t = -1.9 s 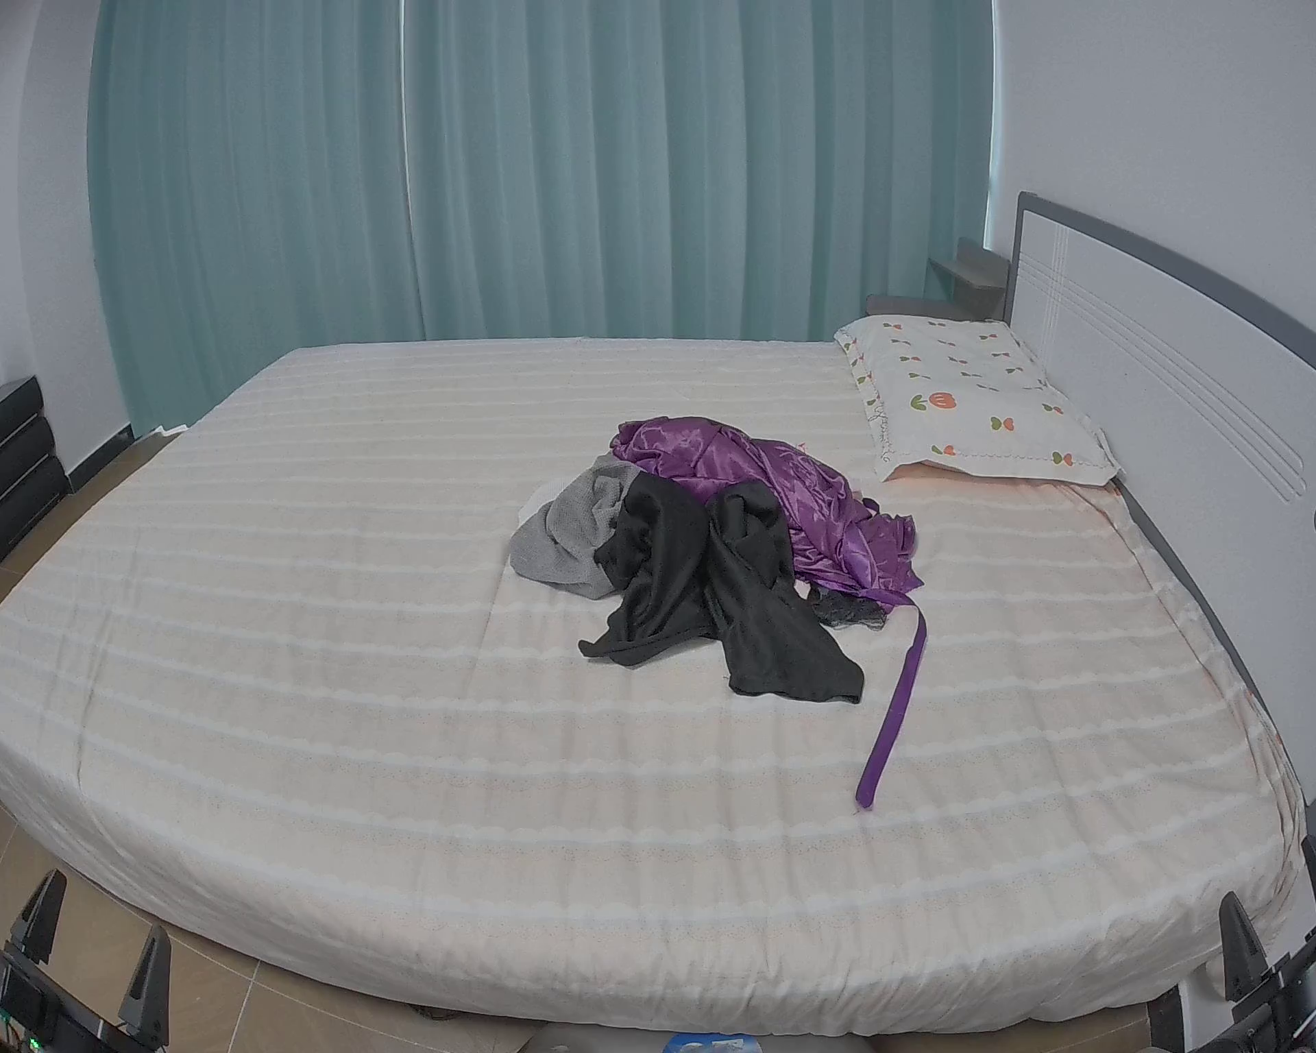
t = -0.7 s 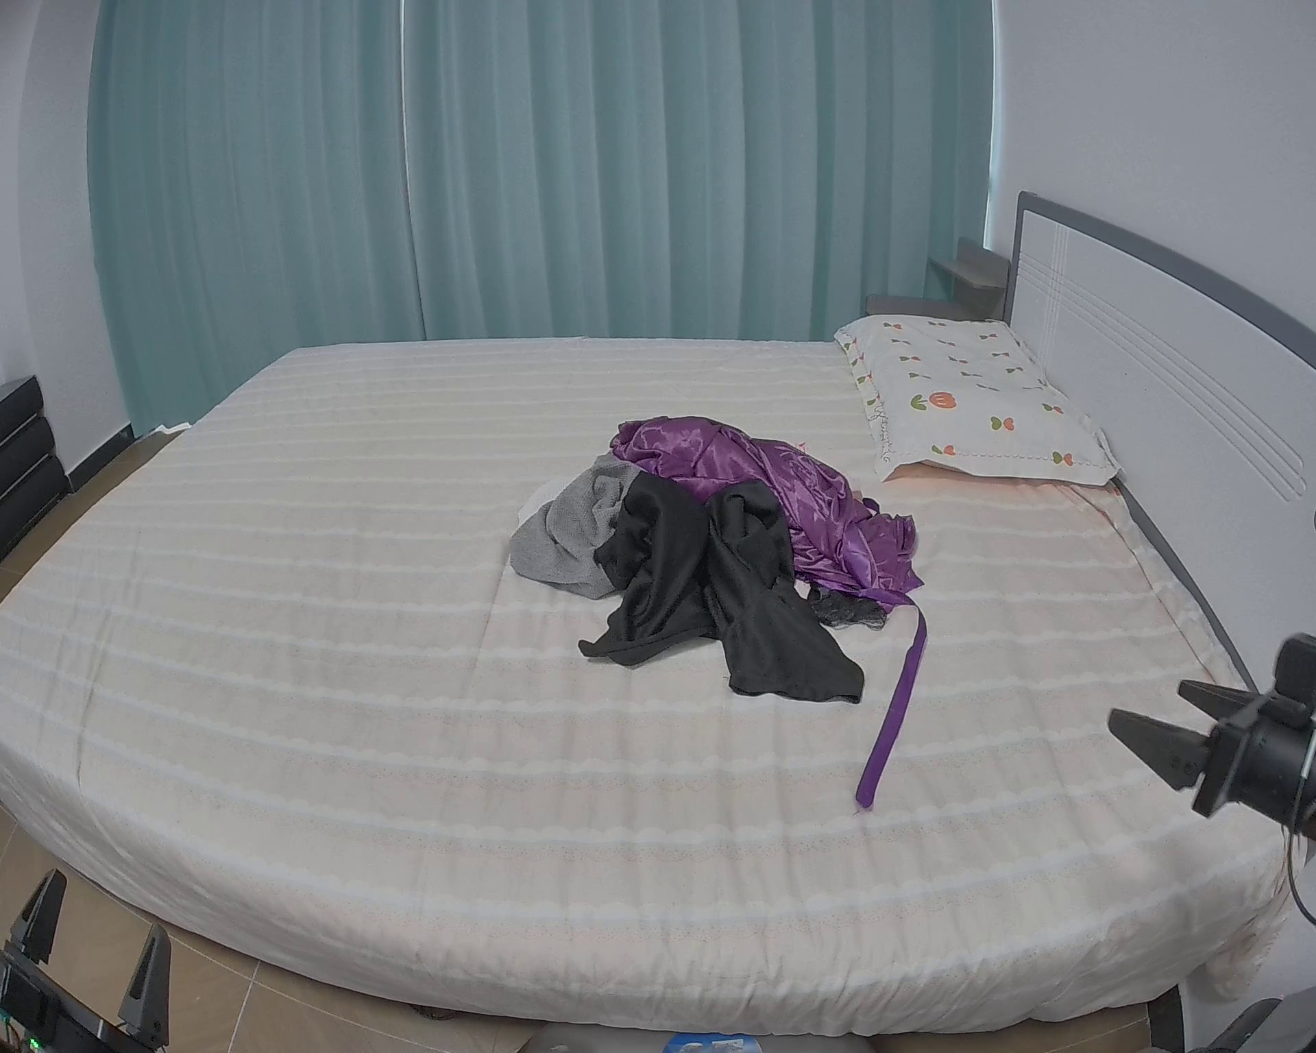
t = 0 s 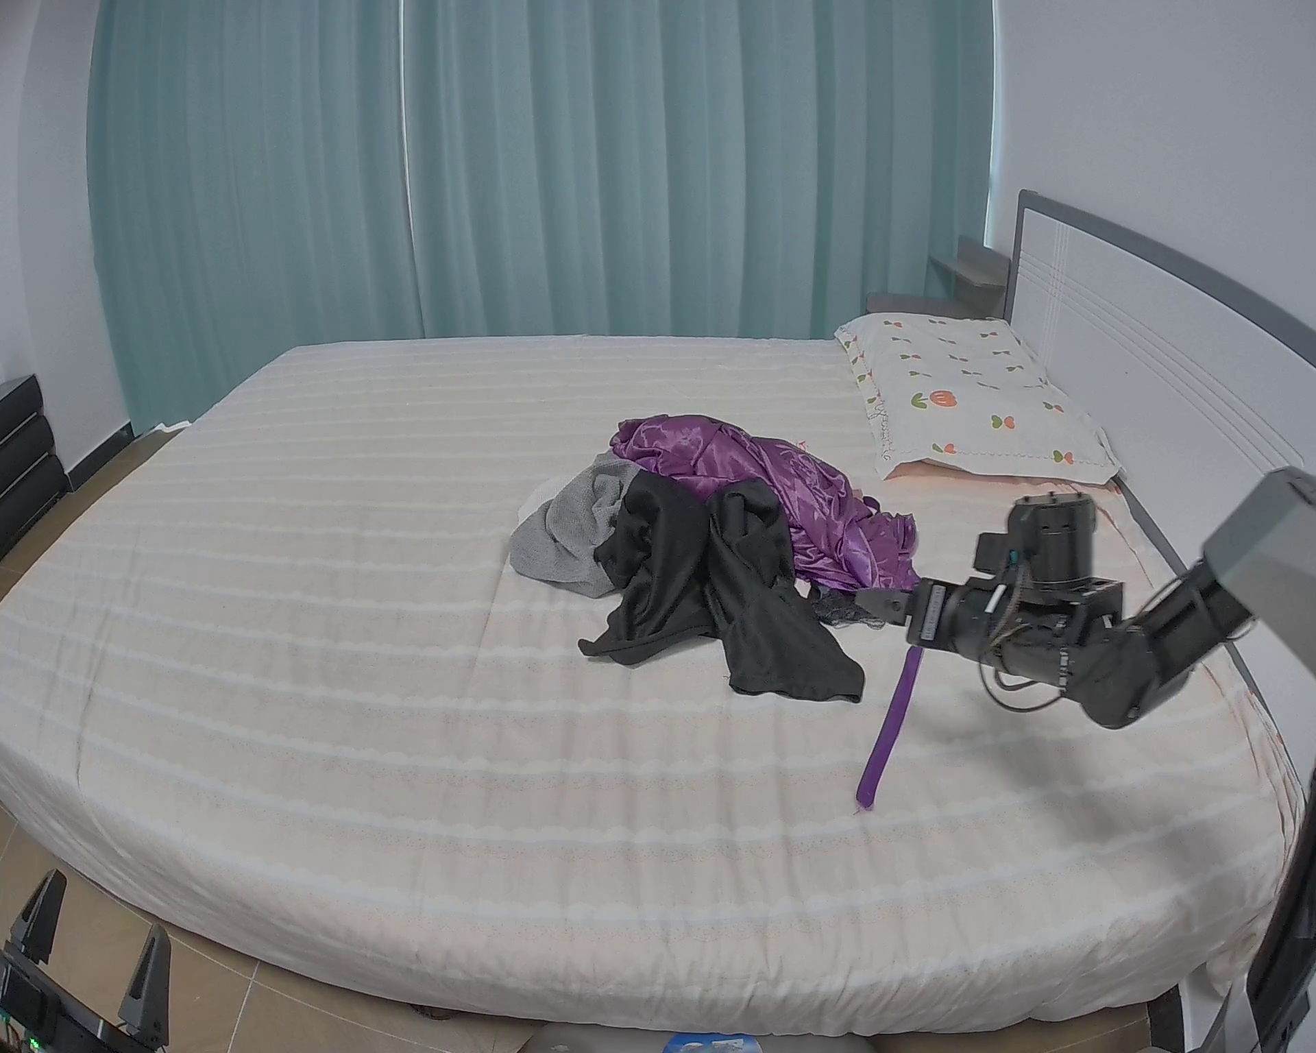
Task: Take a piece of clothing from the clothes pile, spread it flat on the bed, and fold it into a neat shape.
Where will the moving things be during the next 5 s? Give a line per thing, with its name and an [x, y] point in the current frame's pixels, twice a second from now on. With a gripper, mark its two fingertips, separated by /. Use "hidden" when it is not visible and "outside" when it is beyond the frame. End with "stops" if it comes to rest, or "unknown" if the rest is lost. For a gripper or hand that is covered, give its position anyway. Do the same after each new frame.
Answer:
black T-shirt: [718, 588] [718, 588] [718, 588] [718, 588] [718, 588] [718, 587] [718, 585] [723, 591] [737, 605] [749, 616] [750, 614]
robot's left gripper: [61, 873]/[157, 927] [61, 873]/[157, 927] [61, 873]/[157, 927] [61, 873]/[157, 927] [61, 873]/[157, 927] [61, 873]/[157, 927] [61, 873]/[157, 927] [61, 873]/[157, 927] [62, 873]/[158, 927] [63, 875]/[155, 925] [9, 818]/[77, 858]
robot's right gripper: [864, 599]/[943, 615] [775, 669]/[850, 686] [759, 689]/[835, 702] [777, 664]/[852, 682] [799, 637]/[870, 662] [775, 656]/[818, 669] [798, 656]/[803, 659] [833, 660]/[838, 664] [847, 589]/[852, 593] [844, 503]/[848, 508] [829, 507]/[834, 512]

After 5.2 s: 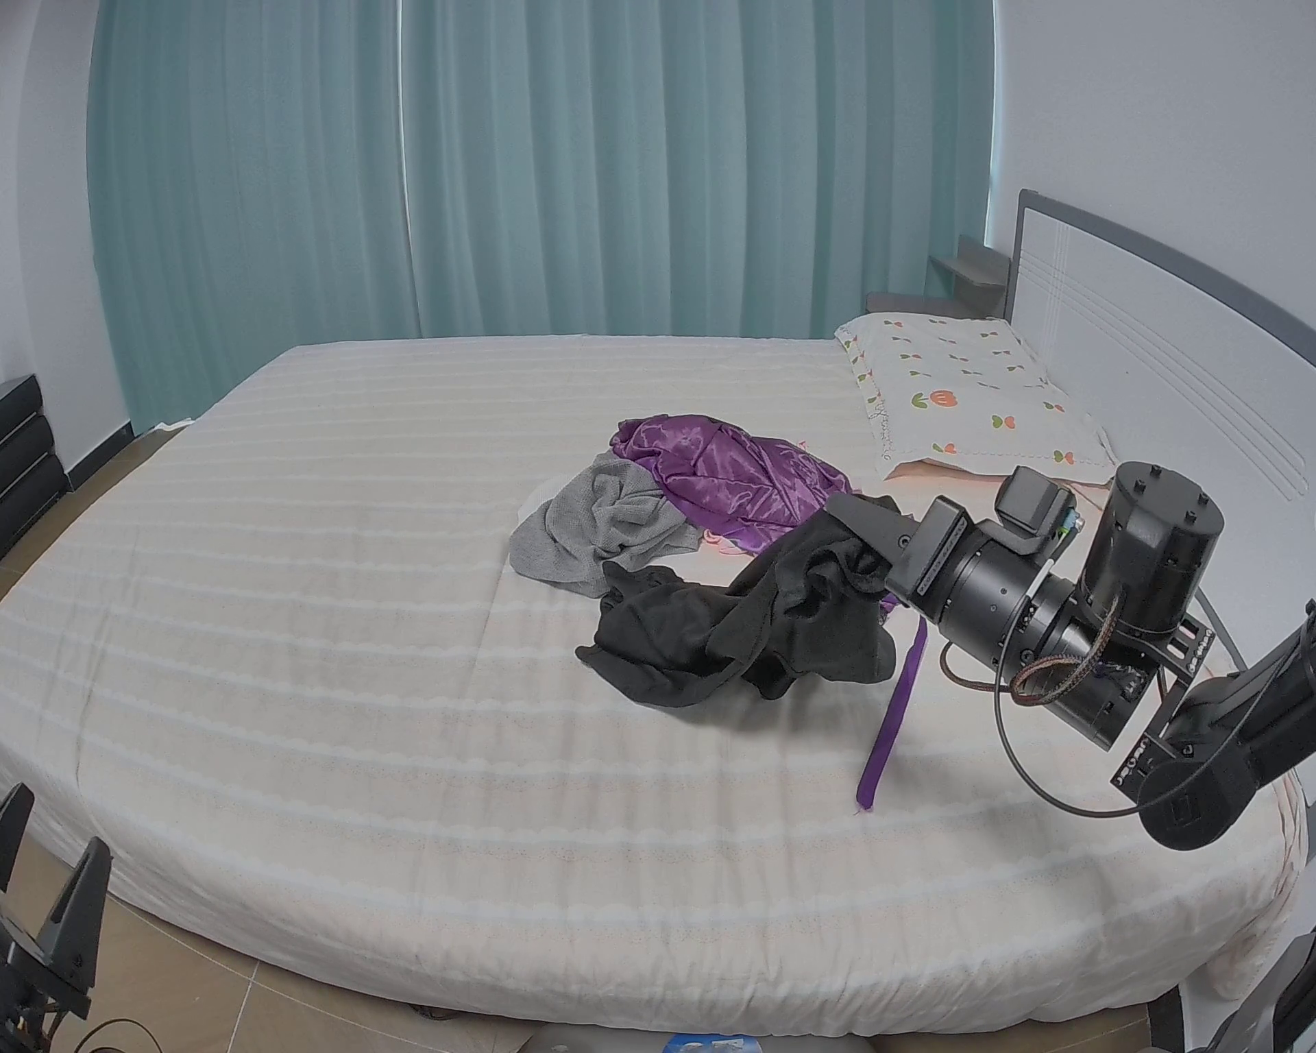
black T-shirt: [751, 613] [753, 623] [753, 617] [765, 607] [777, 596] [780, 601] [781, 613] [759, 584] [736, 555] [731, 663] [725, 710]
robot's left gripper: [26, 789]/[95, 841] [141, 786]/[232, 841] [289, 798]/[389, 843] [453, 746]/[556, 769] [556, 689]/[654, 709] [587, 661]/[676, 681] [596, 686]/[601, 687] [515, 618]/[521, 618] [435, 495]/[440, 492] [452, 615]/[457, 612] [484, 688]/[489, 685]
robot's right gripper: [835, 504]/[840, 509] [845, 527]/[850, 531] [847, 515]/[852, 519] [835, 412]/[841, 417] [818, 407]/[825, 412] [820, 415]/[826, 420] [863, 422]/[869, 427] [924, 424]/[929, 429] [959, 374]/[963, 379] [935, 543]/[939, 548] [920, 612]/[924, 617]

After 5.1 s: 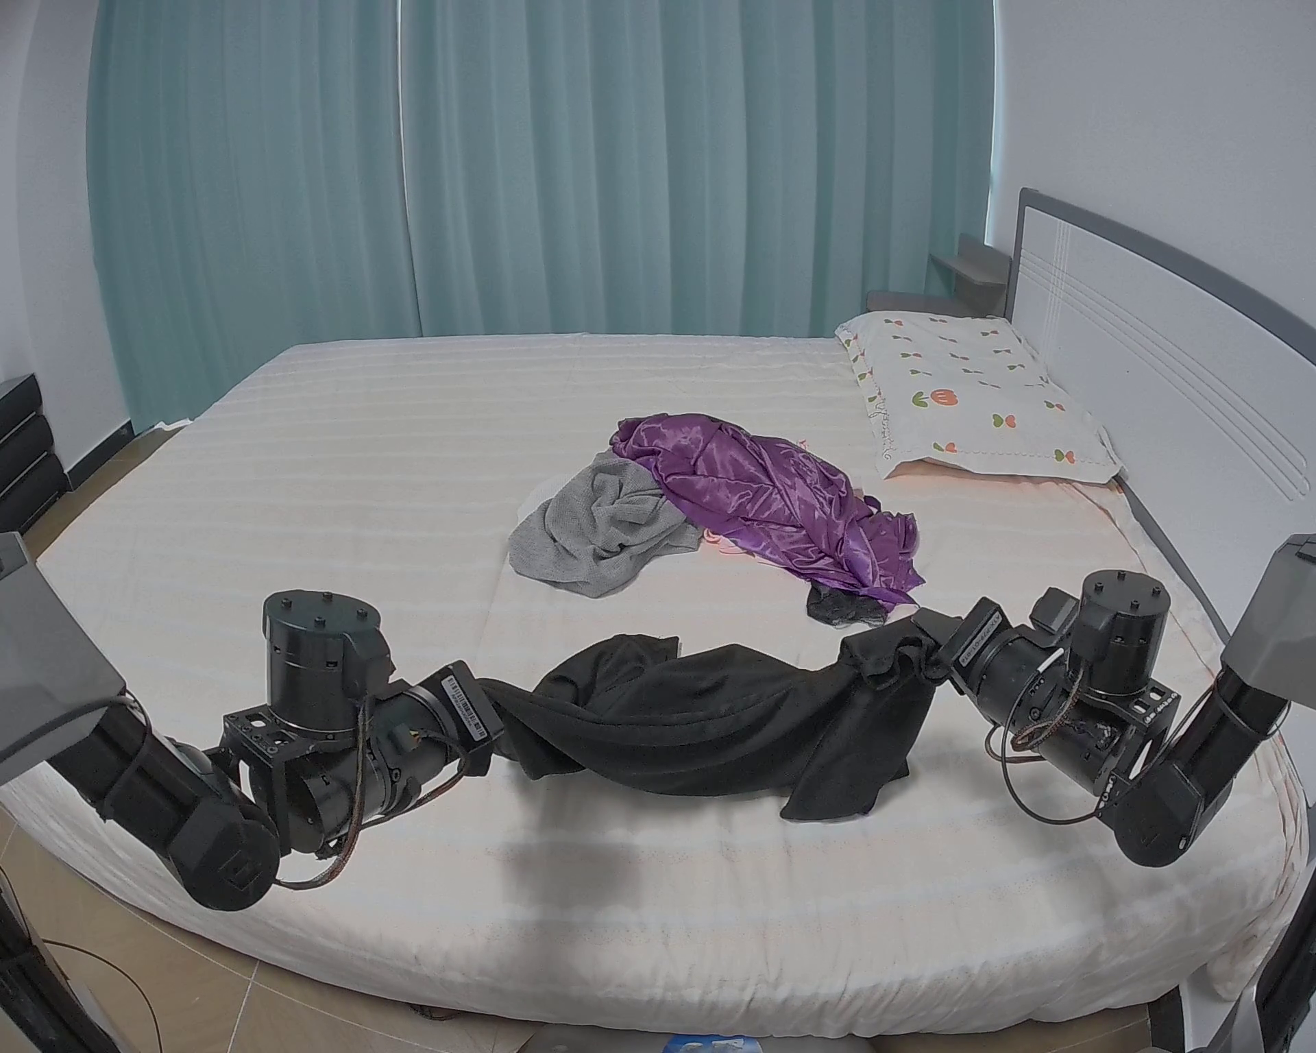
black T-shirt: [724, 716] [720, 687] [723, 668] [735, 666] [753, 666] [771, 661] [782, 661] [784, 673] [782, 690] [769, 690] [751, 638]
robot's left gripper: [484, 693]/[489, 690] [483, 698]/[488, 695] [476, 682]/[481, 679] [460, 662]/[465, 658] [457, 652]/[462, 649] [455, 649]/[460, 646] [452, 648]/[457, 644] [450, 644]/[455, 640] [443, 654]/[448, 651] [417, 675]/[422, 672] [351, 605]/[357, 600]
robot's right gripper: [920, 618]/[923, 623] [918, 622]/[922, 627] [930, 602]/[934, 607] [951, 575]/[955, 580] [969, 556]/[972, 561] [987, 542]/[990, 547] [990, 532]/[993, 538] [990, 537]/[993, 543] [983, 563]/[987, 568] [1036, 574]/[1039, 579] [1111, 448]/[1112, 454]

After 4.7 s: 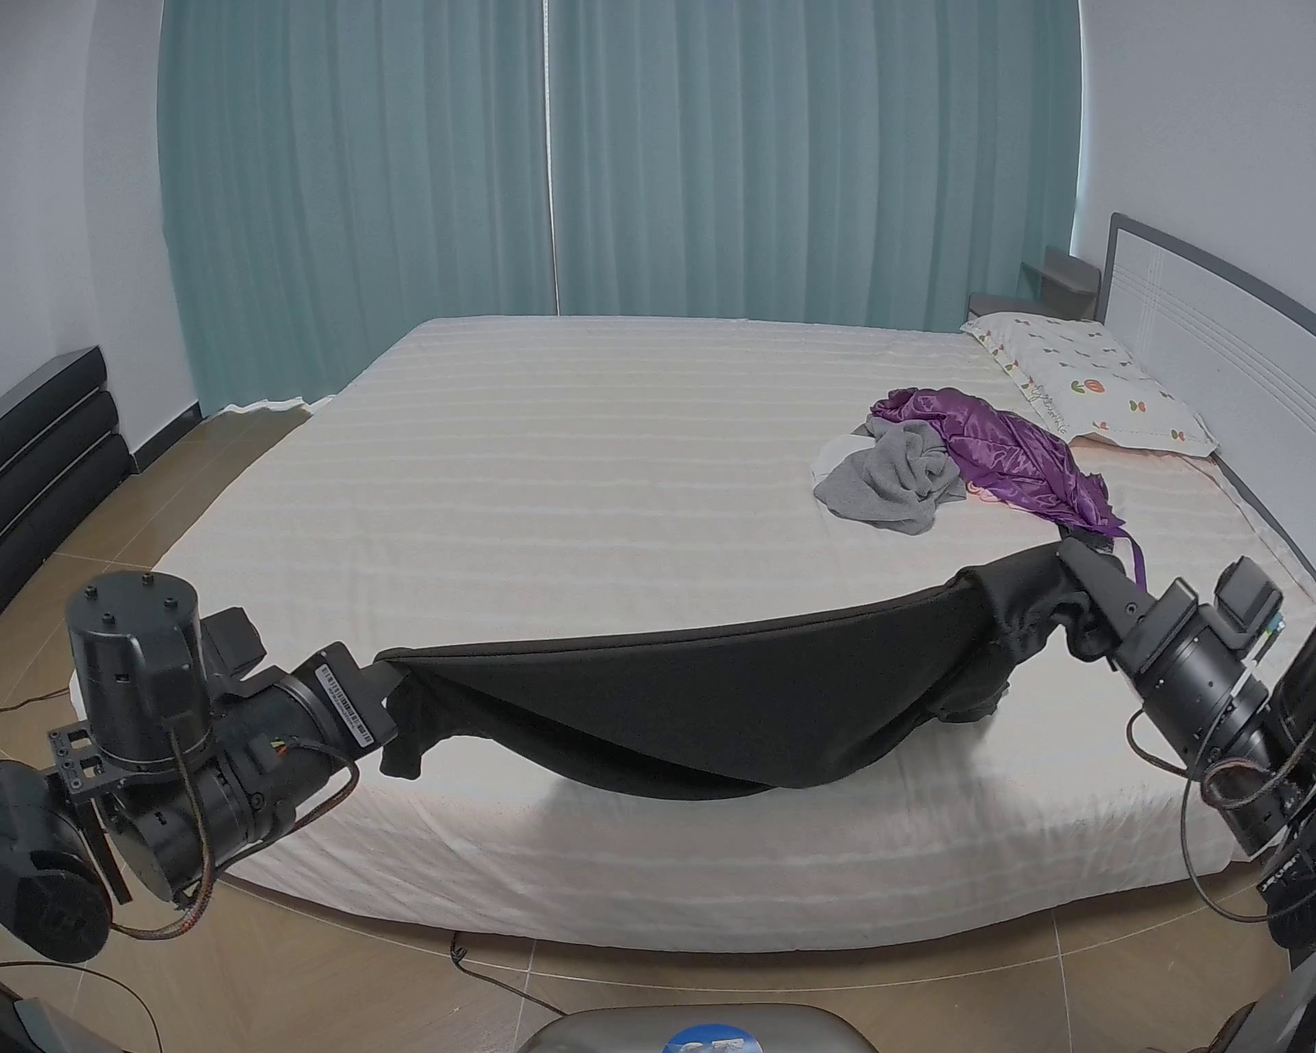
black T-shirt: [761, 687] [744, 605] [722, 616] [719, 652] [727, 703] [734, 753] [734, 796] stops
robot's left gripper: [391, 667]/[396, 663] [343, 539]/[348, 534] [404, 459]/[410, 454] [444, 429]/[449, 425] [484, 434]/[490, 430] [537, 529]/[541, 526] [535, 629]/[582, 601] [483, 619]/[549, 572] [476, 649]/[546, 604] [460, 717]/[528, 659] [472, 773]/[538, 709]
robot's right gripper: [1071, 550]/[1073, 555] [1112, 369]/[1114, 376] [1039, 374]/[1043, 380] [1017, 392]/[1021, 398] [993, 409]/[997, 414] [950, 497]/[955, 501] [892, 563]/[941, 600] [918, 552]/[972, 599] [922, 553]/[976, 599] [942, 557]/[994, 609] [883, 689]/[955, 721]

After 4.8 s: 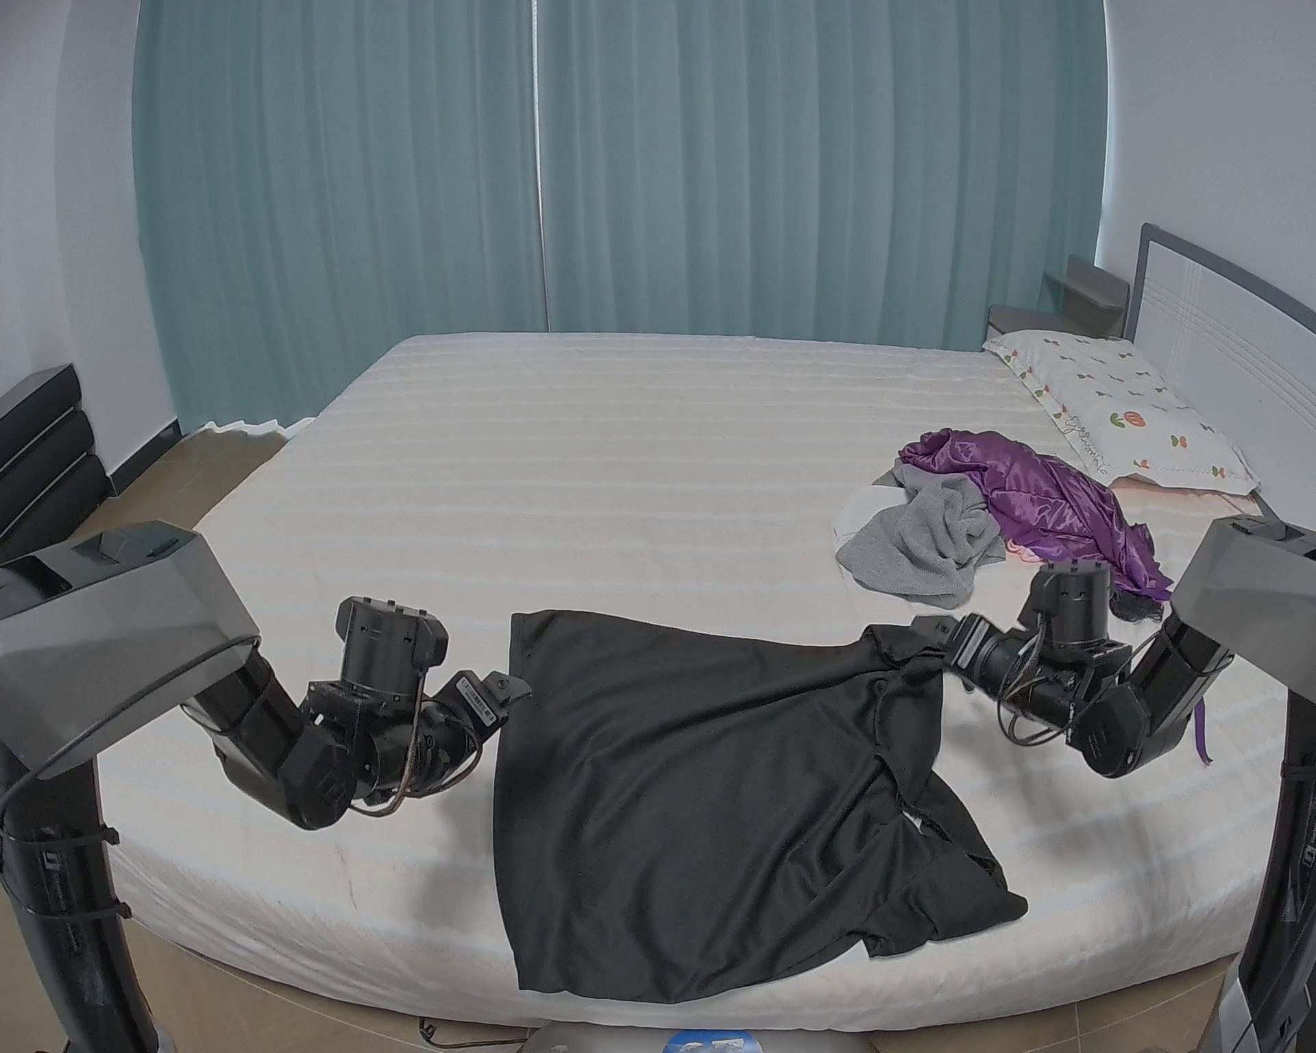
black T-shirt: [734, 800] [737, 797] [740, 794] [740, 784] [740, 773] [740, 763] [730, 743] [704, 743] [676, 748] stops
robot's left gripper: [459, 751]/[525, 689] [474, 794]/[541, 731] [472, 800]/[539, 737] [470, 800]/[537, 738] [468, 807]/[535, 746] [466, 811]/[533, 749] [468, 814]/[535, 752] [470, 817]/[539, 755] [436, 861]/[513, 810] [447, 897]/[528, 855] [474, 867]/[479, 864]
robot's right gripper: [917, 624]/[977, 668] [873, 727]/[954, 740] [959, 727]/[1035, 745] [1012, 669]/[1070, 703] [966, 694]/[1020, 740] [975, 718]/[1022, 769] [976, 732]/[1023, 783] [972, 737]/[1020, 787] [964, 749]/[1013, 797] [957, 762]/[1007, 809] [946, 775]/[998, 820]

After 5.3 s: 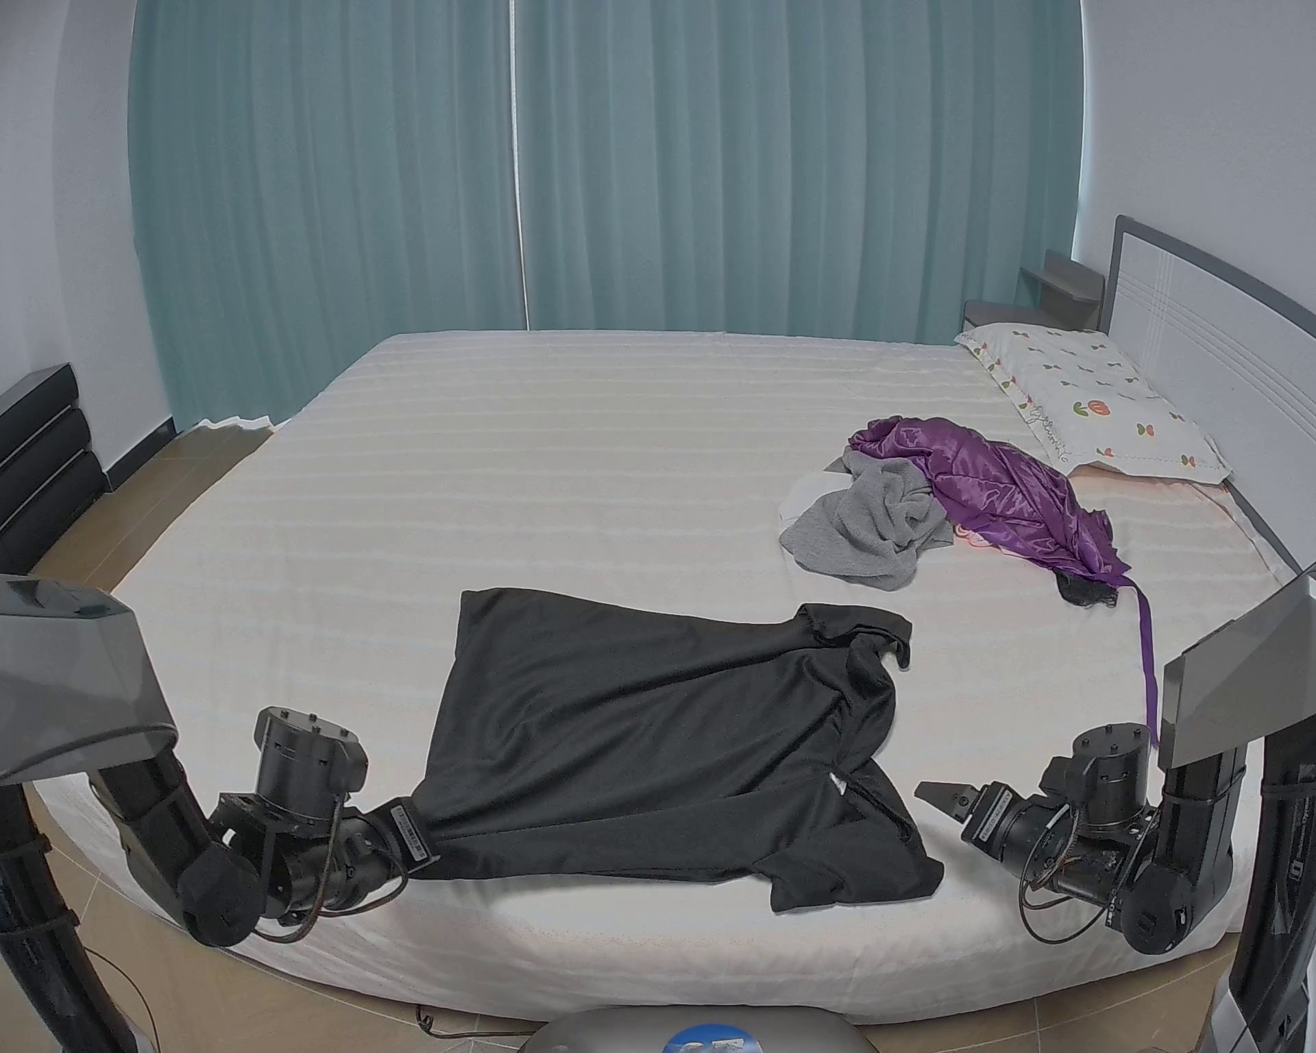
robot's left gripper: [421, 839]/[426, 837] [398, 817]/[402, 815] [397, 819]/[402, 816] [400, 827]/[404, 824] [400, 828]/[405, 826] [403, 834]/[408, 831] [405, 837]/[410, 835] [406, 841]/[411, 839] stops
robot's right gripper: [923, 789]/[978, 830] [862, 768]/[927, 796] [819, 752]/[900, 768] [875, 777]/[959, 783] [950, 756]/[1027, 772] [871, 742]/[950, 752] [883, 765]/[887, 765] [975, 725]/[979, 726] [873, 737]/[948, 757] [890, 777]/[894, 778] [966, 748]/[970, 750]

